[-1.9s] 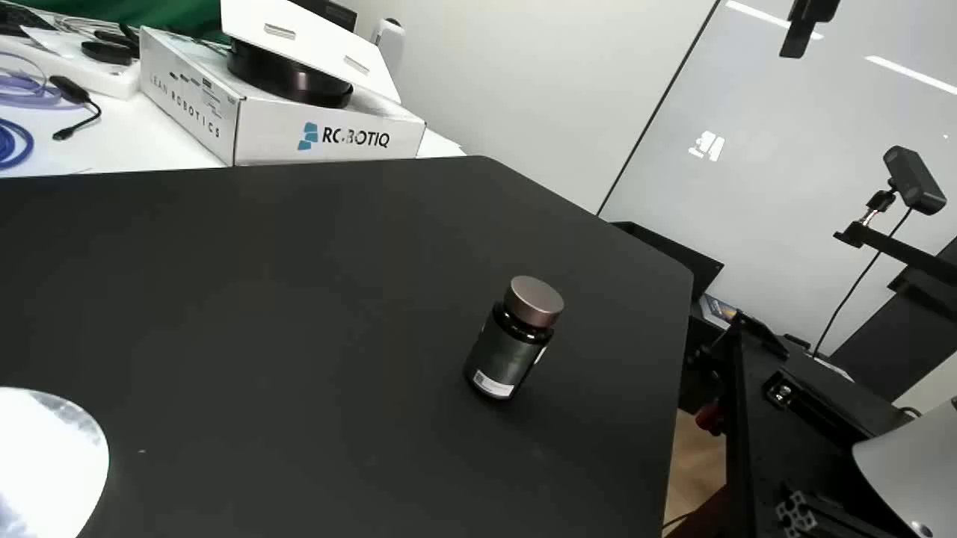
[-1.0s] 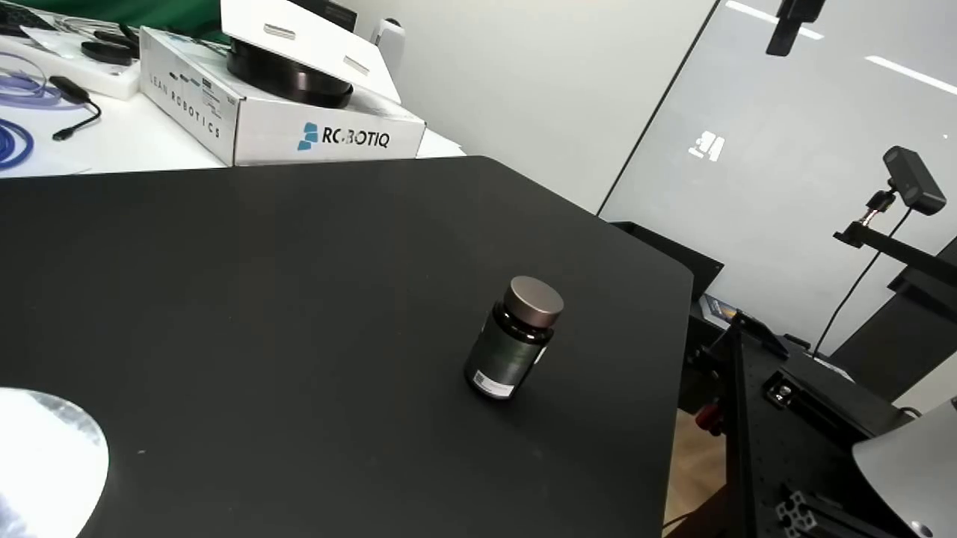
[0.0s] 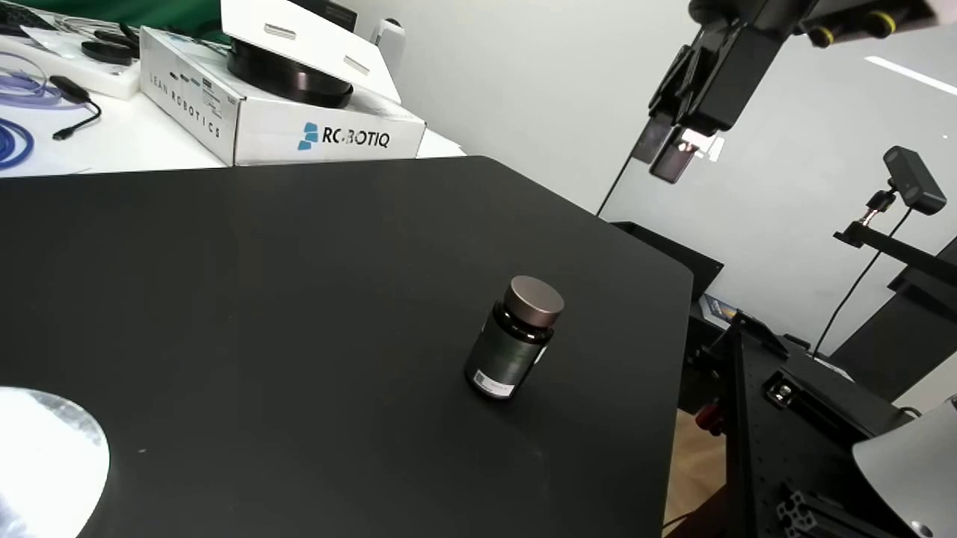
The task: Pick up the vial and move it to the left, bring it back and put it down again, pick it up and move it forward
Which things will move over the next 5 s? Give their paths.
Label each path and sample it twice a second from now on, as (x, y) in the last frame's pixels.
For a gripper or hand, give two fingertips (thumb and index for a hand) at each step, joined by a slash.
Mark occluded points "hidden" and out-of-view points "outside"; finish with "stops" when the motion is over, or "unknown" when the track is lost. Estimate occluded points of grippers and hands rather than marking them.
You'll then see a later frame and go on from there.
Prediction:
dark vial with brown cap: (513, 338) (513, 338) (513, 338) (513, 338) (513, 337) (518, 332) (548, 317) (581, 296) (582, 294) (491, 203) (340, 153)
gripper: (640, 157)/(659, 175) (589, 224)/(608, 263) (568, 257)/(586, 304) (545, 265)/(560, 315) (528, 277)/(539, 321) (526, 286)/(535, 320) (568, 252)/(587, 285) (582, 236)/(604, 267) (581, 235)/(603, 266) (498, 151)/(509, 176) (352, 87)/(351, 112)

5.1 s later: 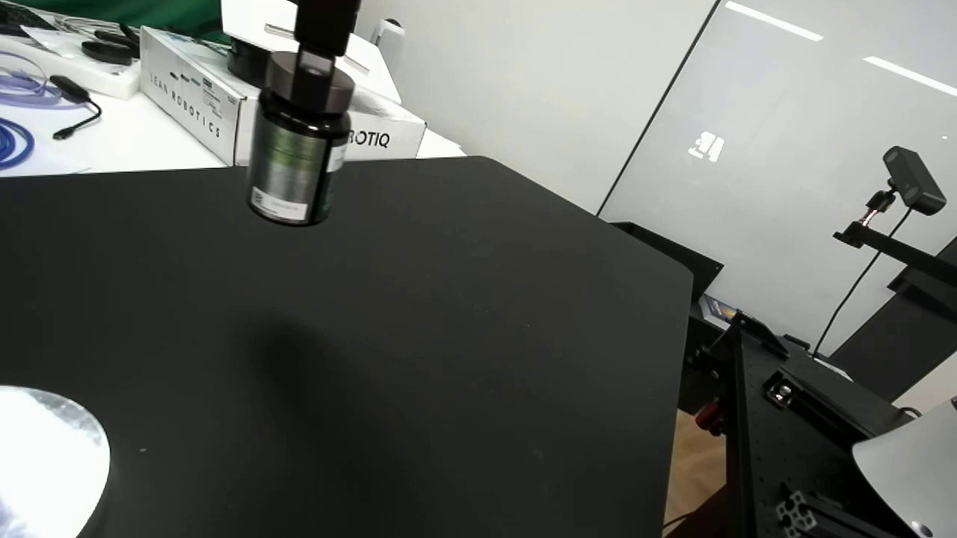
dark vial with brown cap: (299, 140) (185, 149) (151, 157) (70, 217) (12, 301) (6, 367) stops
gripper: (308, 78)/(304, 106) (185, 75)/(174, 112) (184, 73)/(173, 110) (45, 126)/(20, 182) outside outside outside outside outside outside outside

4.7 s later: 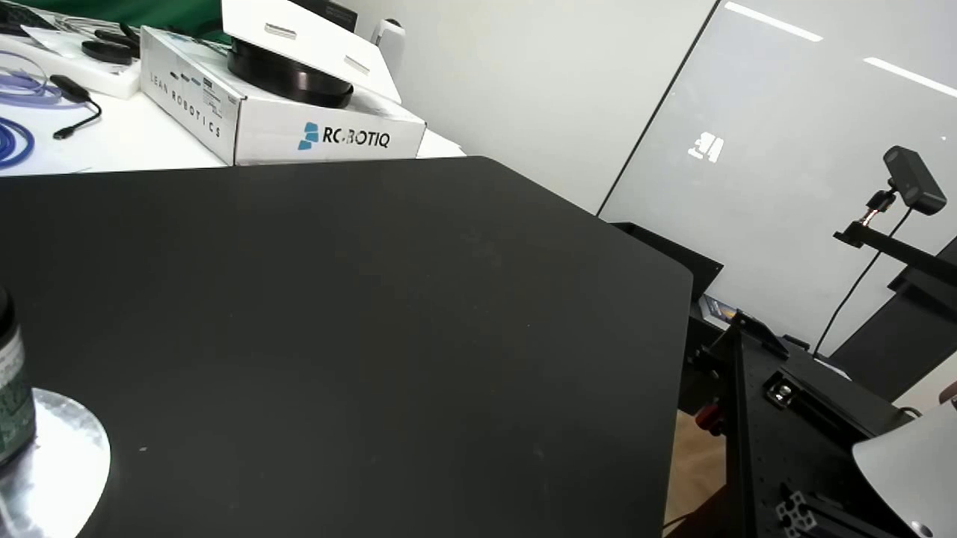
dark vial with brown cap: (6, 374) (6, 374) (6, 374) (6, 369) (67, 300) (158, 198) (289, 157) (421, 163) (469, 168) (465, 171) (456, 161)
human hand: outside outside outside outside outside outside outside (930, 309)/(938, 321) (931, 311)/(933, 322) (922, 304)/(915, 315) (879, 272)/(870, 287)
gripper: outside outside outside outside outside (63, 68)/(50, 117) (303, 80)/(318, 114) (433, 108)/(452, 137) (474, 118)/(494, 143) (474, 121)/(492, 146) (466, 119)/(471, 136)

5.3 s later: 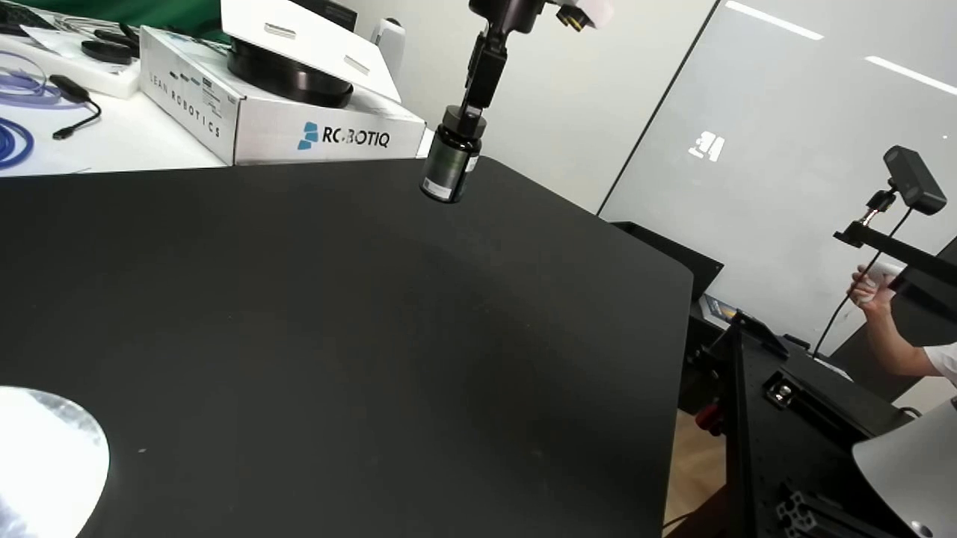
dark vial with brown cap: (452, 155) (449, 161) (451, 166) (451, 167) (446, 166) (449, 178) stops
human hand: (861, 267)/(854, 278) (922, 312)/(911, 320) (861, 280)/(852, 288) (847, 271)/(838, 281) (833, 272)/(825, 283) (830, 277)/(822, 288) (858, 260)/(853, 277) (885, 257)/(876, 274) (882, 259)/(873, 276) (870, 274)/(858, 287) (859, 277)/(849, 291)
gripper: (464, 120)/(464, 134) (460, 126)/(460, 139) (463, 132)/(461, 144) (463, 140)/(457, 149) (462, 139)/(453, 146) (463, 155)/(454, 163) (464, 150)/(453, 159) (467, 103)/(454, 112) (472, 81)/(459, 91) (475, 97)/(464, 110) (468, 114)/(456, 129)

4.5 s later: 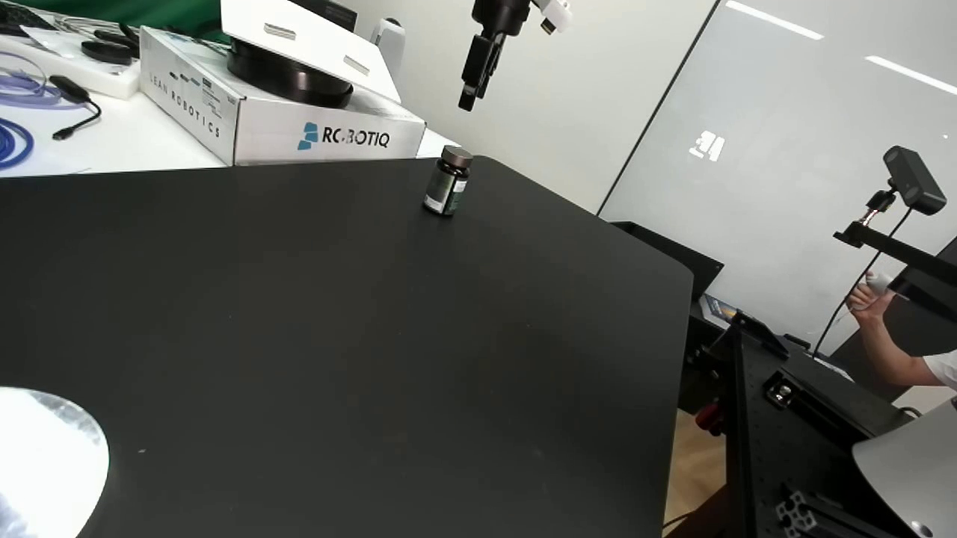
human hand: (870, 273)/(858, 287) (860, 277)/(849, 291) (849, 280)/(840, 295) (847, 287)/(838, 298) (846, 287)/(838, 298) (845, 285)/(838, 298) (845, 282)/(839, 297) (850, 274)/(844, 291) (842, 273)/(836, 289) (832, 275)/(826, 290) (827, 275)/(820, 290)
gripper: (476, 96)/(464, 108) (468, 113)/(456, 128) (468, 128)/(455, 144) (471, 140)/(458, 154) (467, 148)/(456, 158) (464, 145)/(460, 148) (465, 148)/(459, 153) (473, 147)/(460, 158) (481, 141)/(466, 154) stops

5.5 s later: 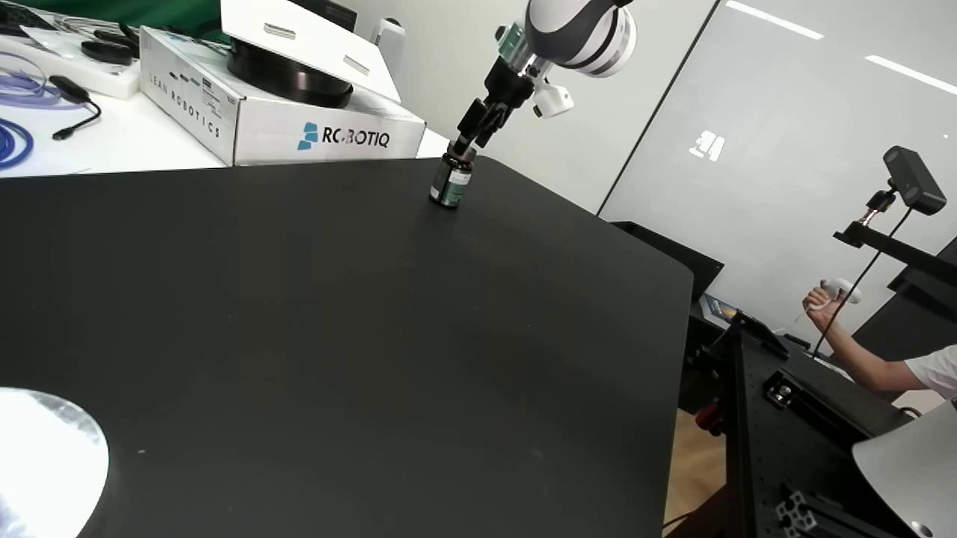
dark vial with brown cap: (452, 175) (452, 175) (452, 170) (473, 148) (494, 126) (528, 147) (551, 186) (559, 199) (561, 209) (568, 233) (571, 247)
human hand: (824, 281)/(815, 291) (830, 283)/(820, 293) (893, 290)/(881, 297) outside outside (953, 335)/(942, 345) (953, 337)/(942, 349) (950, 340)/(936, 352) (940, 344)/(925, 356) (917, 350)/(906, 362) (905, 354)/(896, 368)
gripper: (478, 144)/(458, 152) (470, 153)/(457, 159) (468, 148)/(456, 154) (467, 97)/(458, 105) (497, 79)/(495, 90) (542, 110)/(548, 125) (566, 156)/(580, 170) (566, 155)/(580, 170) (571, 171)/(582, 188) (583, 199)/(589, 215) (587, 221)/(592, 237)

